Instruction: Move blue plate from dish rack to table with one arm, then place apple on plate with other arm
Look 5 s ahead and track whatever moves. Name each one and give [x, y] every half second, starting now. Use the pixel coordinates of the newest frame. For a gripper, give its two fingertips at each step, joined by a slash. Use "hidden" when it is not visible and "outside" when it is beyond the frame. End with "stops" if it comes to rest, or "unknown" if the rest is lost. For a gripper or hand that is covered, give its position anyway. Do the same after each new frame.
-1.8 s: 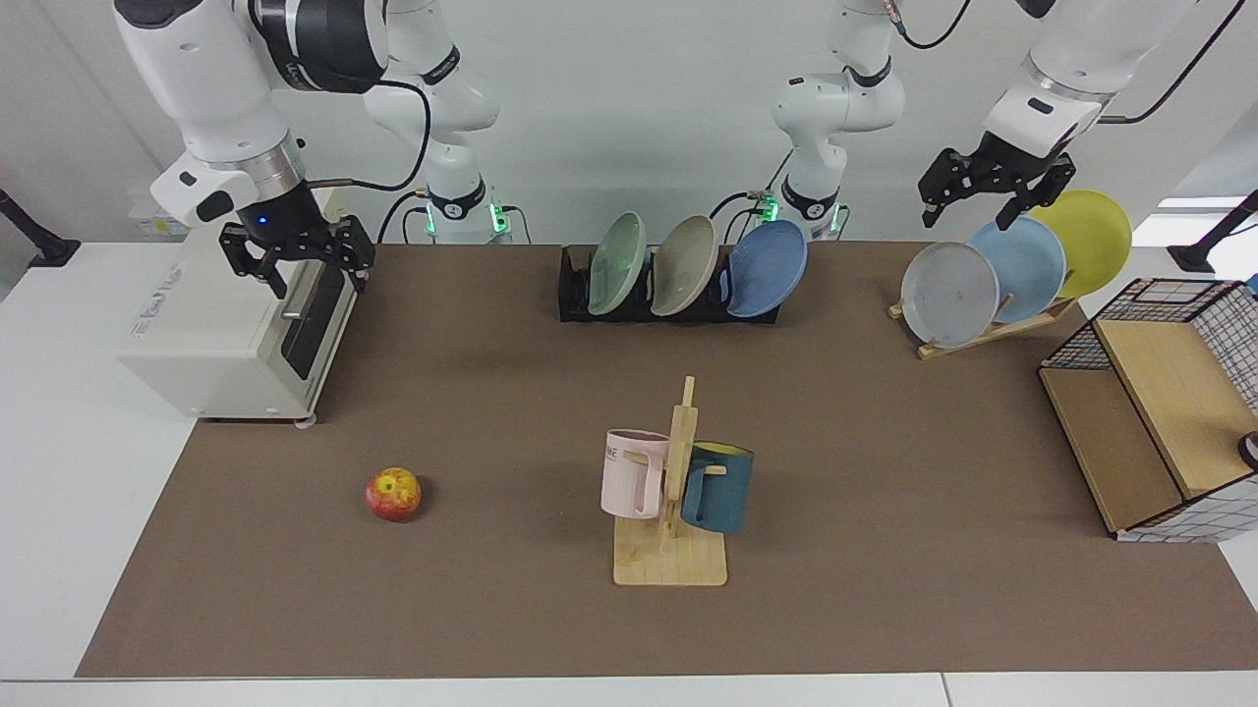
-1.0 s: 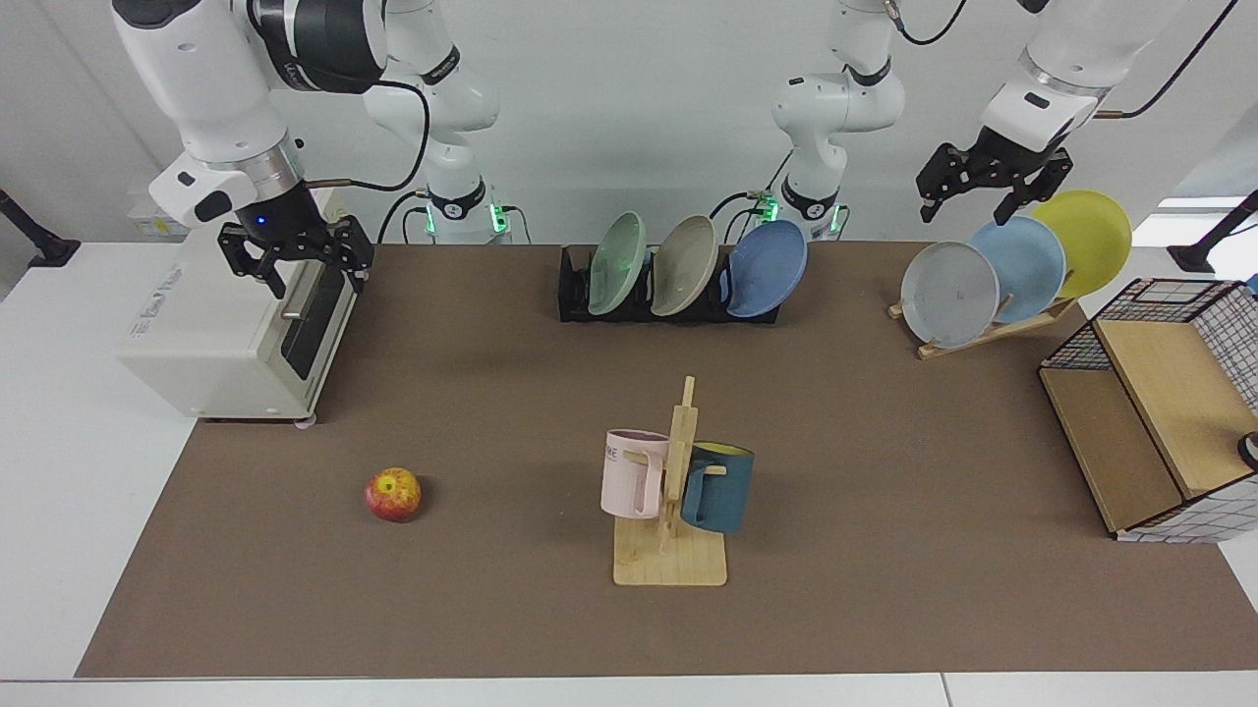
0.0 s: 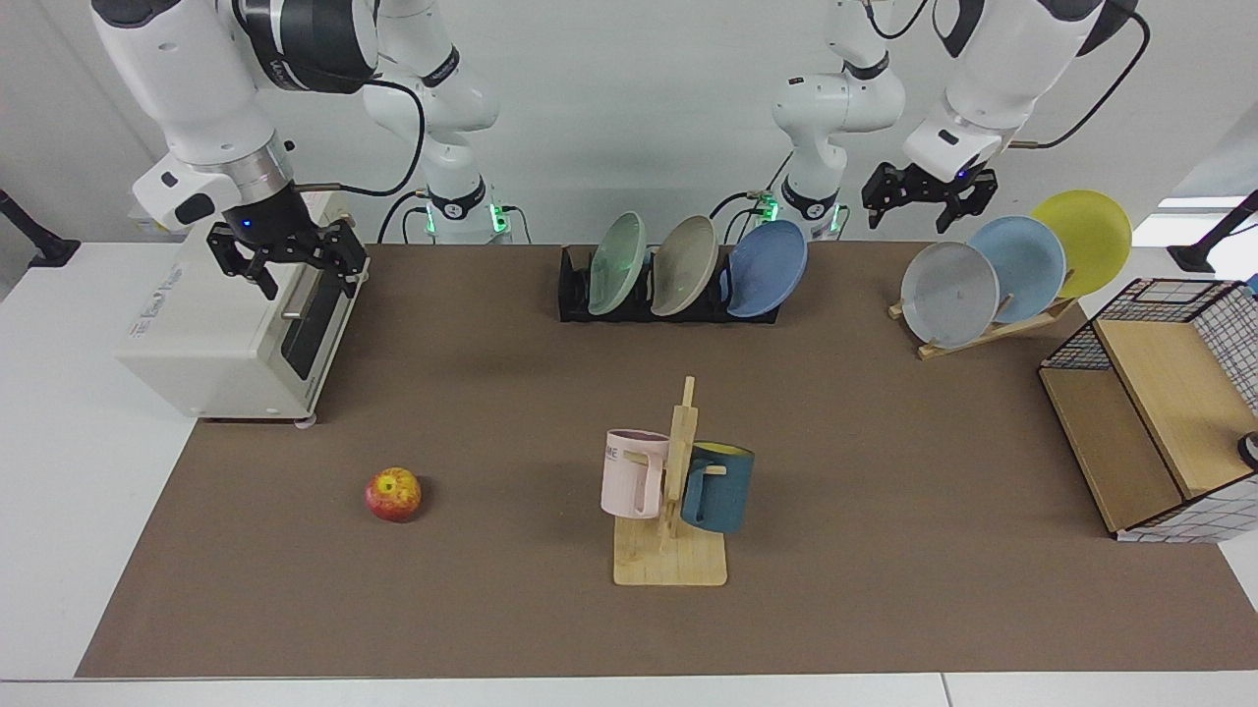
blue plate: [765, 269] [765, 269] [764, 269] [762, 269] [759, 266] [776, 272] [794, 283] [777, 330] [726, 380] [675, 377] [648, 388]
red apple: [393, 493] [393, 493] [393, 493] [393, 493] [393, 493] [393, 493] [393, 493] [393, 492] [392, 483] [380, 452] [359, 377]
robot's left gripper: [874, 225]/[938, 228] [808, 261]/[862, 267] [779, 258]/[828, 265] [757, 253]/[795, 259] [774, 260]/[780, 261] [795, 262]/[802, 263] [819, 270]/[826, 271] [807, 325]/[813, 327] [753, 380]/[758, 381] [704, 374]/[709, 376] [676, 365]/[707, 377]
robot's right gripper: [277, 296]/[350, 294] [290, 333]/[363, 330] [317, 393]/[386, 391] [336, 448]/[401, 445] [350, 481]/[412, 478] [353, 501]/[415, 497] [365, 506]/[424, 502] [378, 504]/[425, 501] [377, 496]/[426, 493] [363, 462]/[415, 462] [342, 384]/[397, 386]

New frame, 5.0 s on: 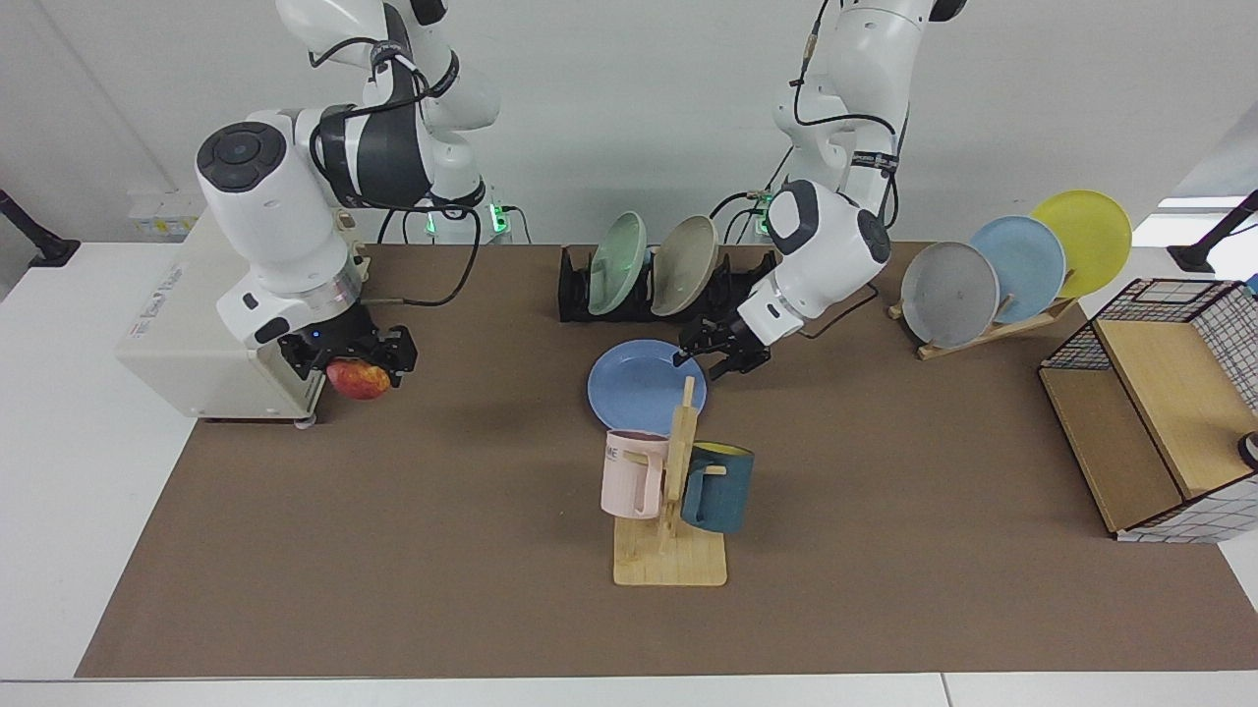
red apple: [358, 373] [400, 352] [483, 339] [587, 332] [621, 352] [641, 371] [640, 380] stops
robot's left gripper: [675, 364]/[708, 377] [704, 359]/[748, 373] [820, 290]/[880, 302] [870, 252]/[938, 260] [878, 260]/[947, 268] [879, 260]/[947, 268] [884, 256]/[953, 263] stops
robot's right gripper: [342, 381]/[397, 383] [382, 359]/[435, 363] [461, 347]/[512, 352] [571, 338]/[619, 347] [614, 355]/[657, 367] [624, 375]/[663, 387] [618, 381]/[656, 393] [626, 369]/[675, 384] [585, 337]/[641, 349] [467, 341]/[530, 345] [344, 325]/[411, 325]

